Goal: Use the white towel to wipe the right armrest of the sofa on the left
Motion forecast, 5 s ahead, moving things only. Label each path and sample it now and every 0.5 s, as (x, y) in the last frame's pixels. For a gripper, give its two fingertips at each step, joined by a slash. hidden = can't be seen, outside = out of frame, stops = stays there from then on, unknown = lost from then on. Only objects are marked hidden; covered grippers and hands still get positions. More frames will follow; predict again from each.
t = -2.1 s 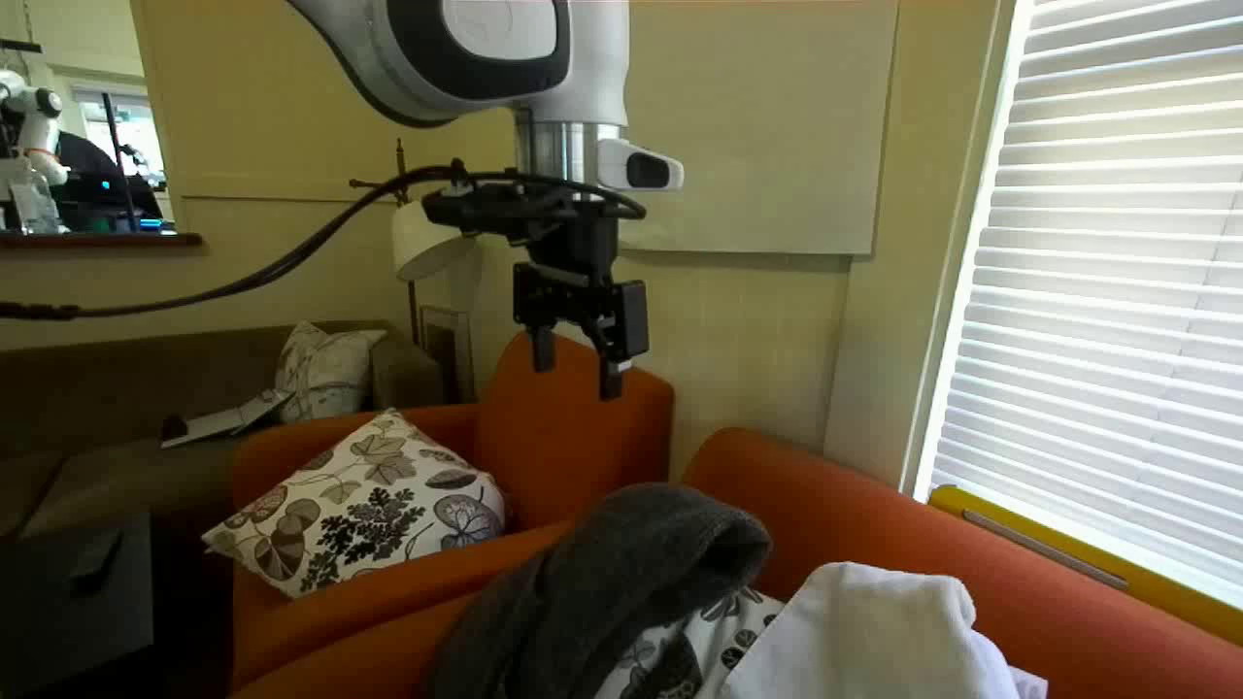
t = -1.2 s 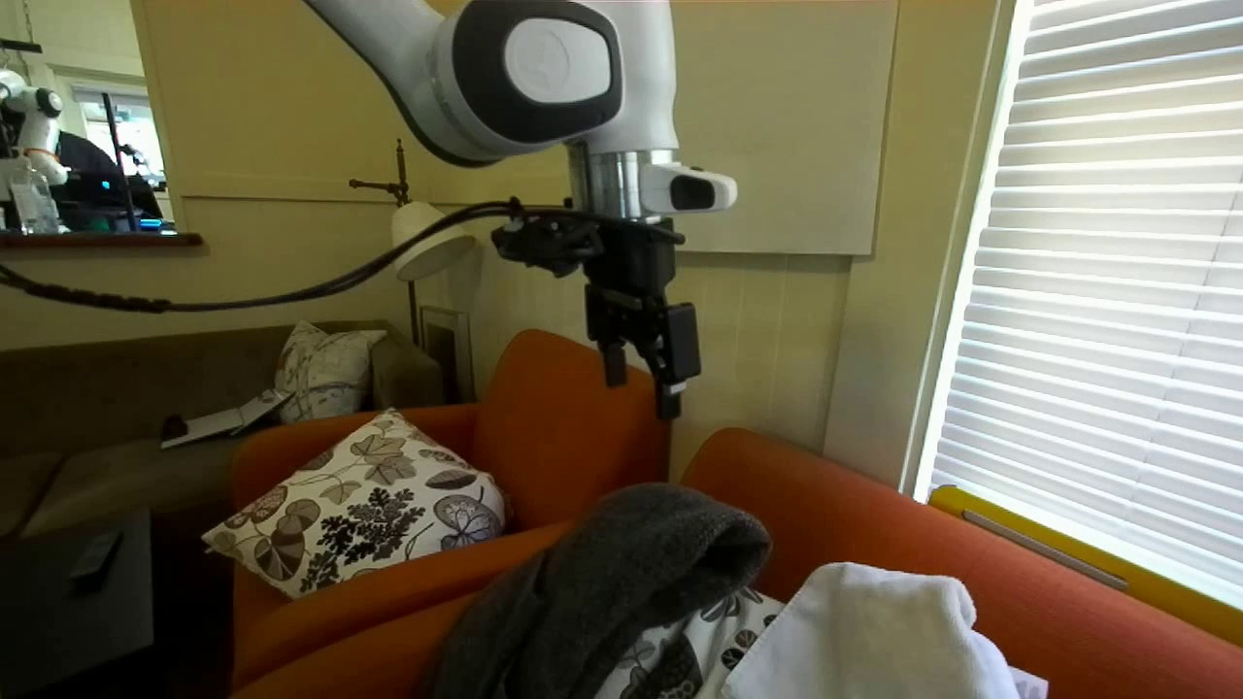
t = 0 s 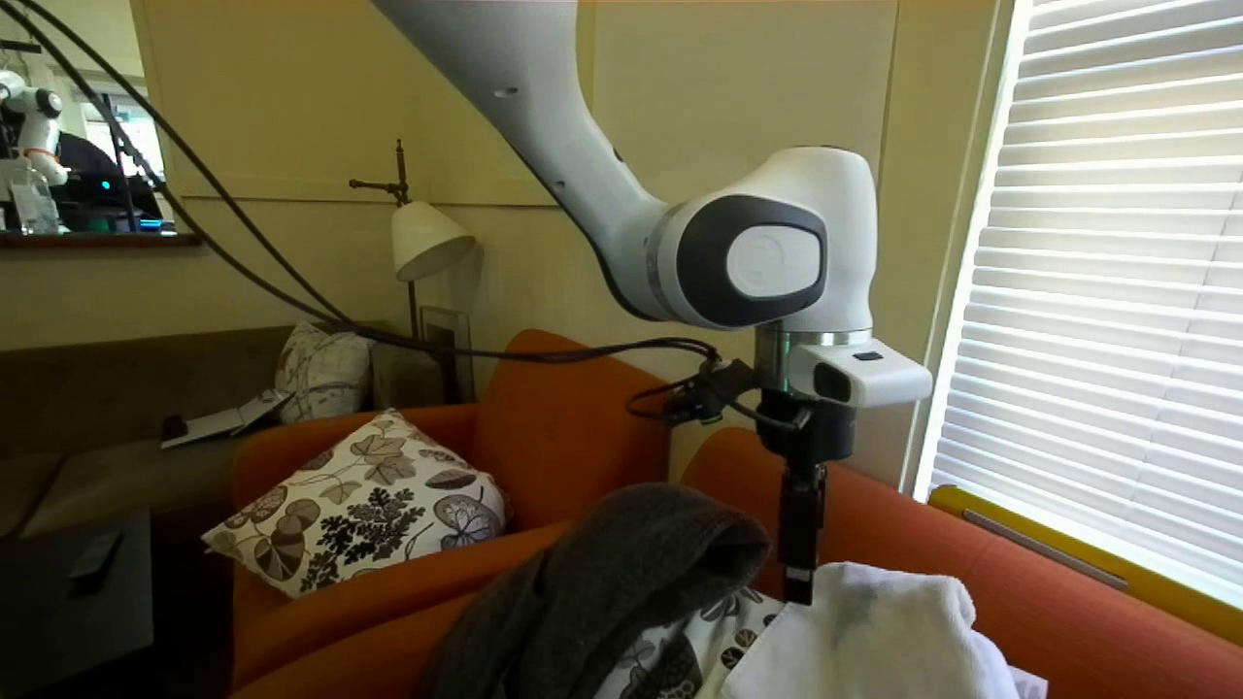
white towel: (878, 645) (878, 645) (878, 645) (878, 647) (878, 649) (860, 611) (842, 574) (816, 536) (759, 495) (671, 462) (590, 447)
gripper: (800, 601)/(807, 548) (800, 594)/(832, 548) (803, 594)/(835, 547) (886, 607)/(932, 558) (899, 652)/(932, 629) (893, 627)/(899, 623) (886, 570)/(888, 565) (786, 465)/(784, 461) (743, 446)/(741, 442) (663, 422)/(659, 420) (574, 415)/(569, 412)

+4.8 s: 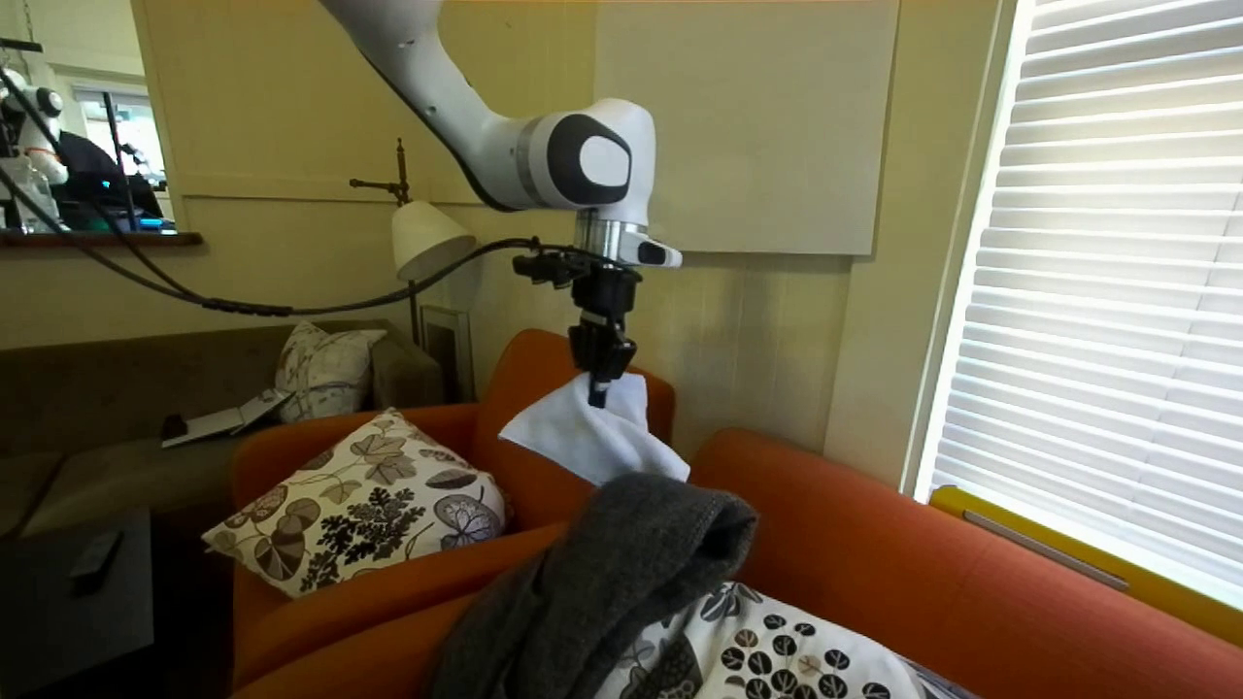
white towel: (602, 443) (569, 455) (504, 491) (464, 522) (460, 538) (468, 544) (477, 550) (481, 557) (421, 574) (380, 586) (403, 579)
gripper: (597, 409)/(593, 407) (574, 423)/(569, 421) (508, 443)/(502, 440) (463, 501)/(457, 498) (455, 512)/(449, 509) (417, 561)/(411, 558) (436, 550)/(430, 547) (488, 540)/(483, 538) (424, 552)/(417, 550) (360, 596)/(352, 593) (388, 577)/(381, 574)

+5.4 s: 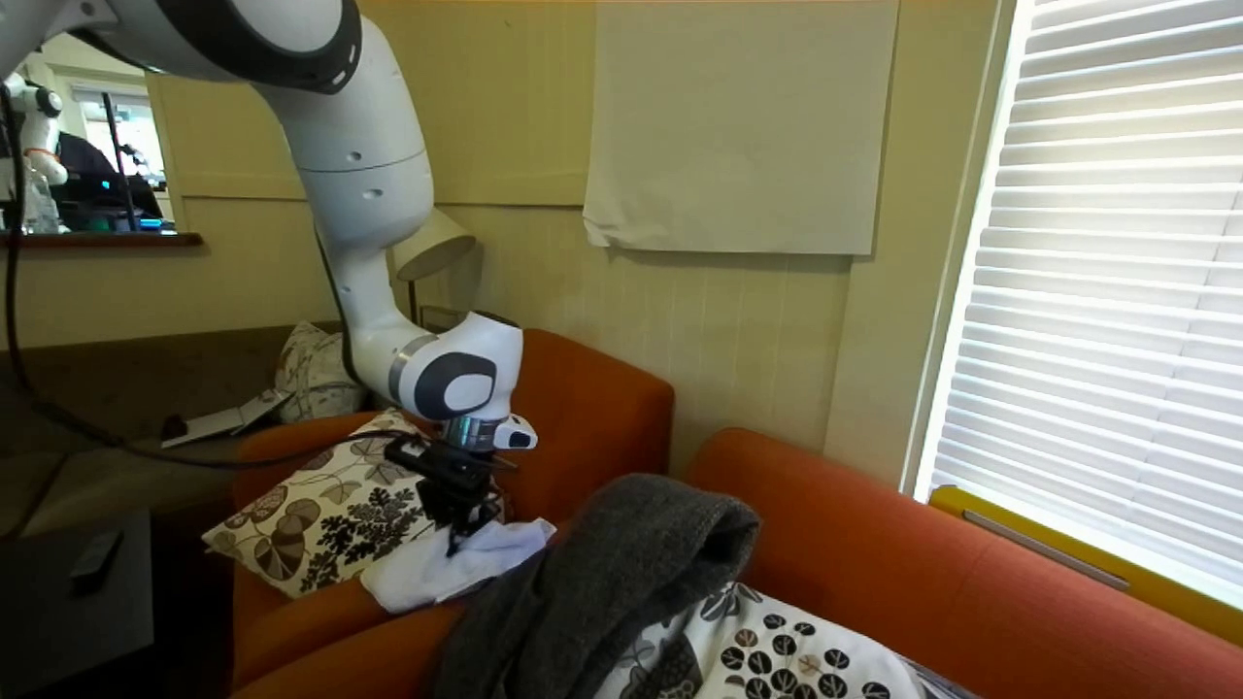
white towel: (453, 563) (443, 569) (428, 576) (383, 586) (377, 585) (423, 571) (453, 563) (429, 564) (410, 560) (406, 549) (442, 528)
gripper: (450, 552)/(444, 549) (472, 540)/(466, 537) (409, 573)/(403, 570) (368, 590)/(360, 587) (356, 591)/(348, 588) (417, 547)/(411, 545) (460, 541)/(454, 538) (391, 565)/(385, 561) (328, 581)/(320, 577) (414, 507)/(407, 503) (453, 479)/(447, 476)

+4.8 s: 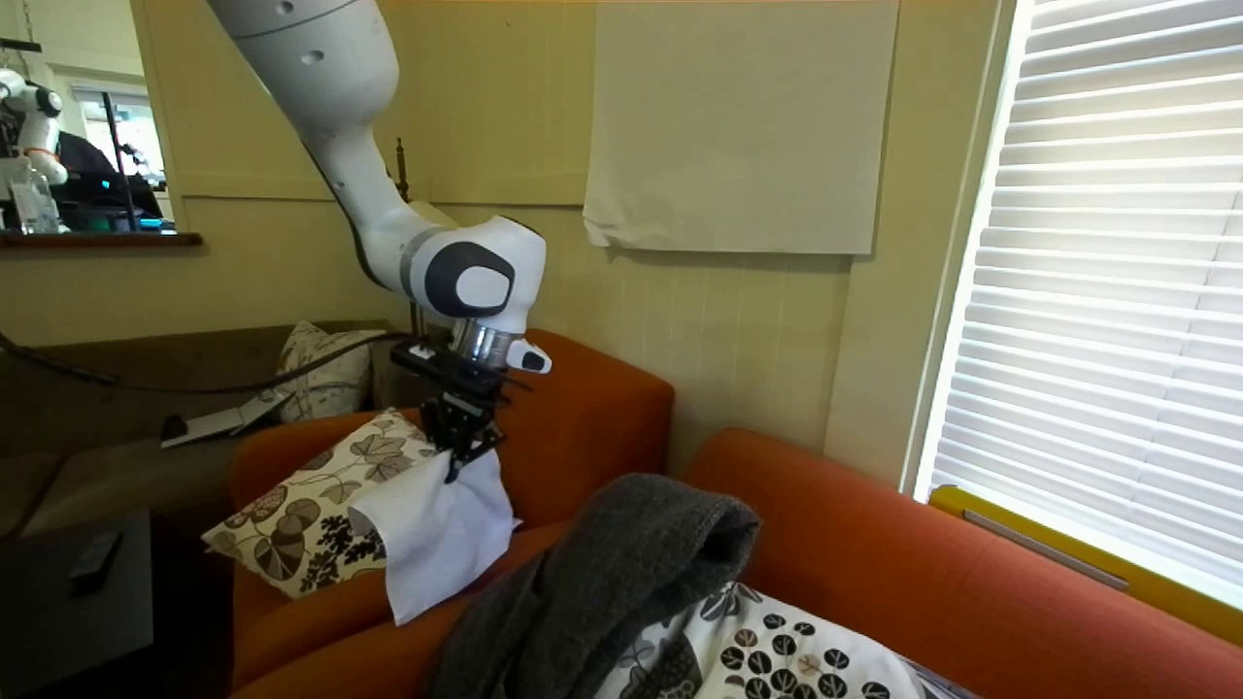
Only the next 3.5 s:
white towel: (441, 526) (463, 523) (515, 521) (556, 533) (564, 548) (569, 575) (566, 607) (559, 621)
dark gray blanket: (587, 590) (587, 590) (587, 590) (589, 593) (600, 611) (608, 645) (603, 663) (600, 668)
gripper: (450, 480)/(443, 477) (458, 478)/(451, 474) (537, 473)/(532, 469) (594, 502)/(589, 497) (591, 545)/(587, 539) (612, 575)/(610, 570) (600, 640)/(600, 635) (610, 609)/(606, 586)

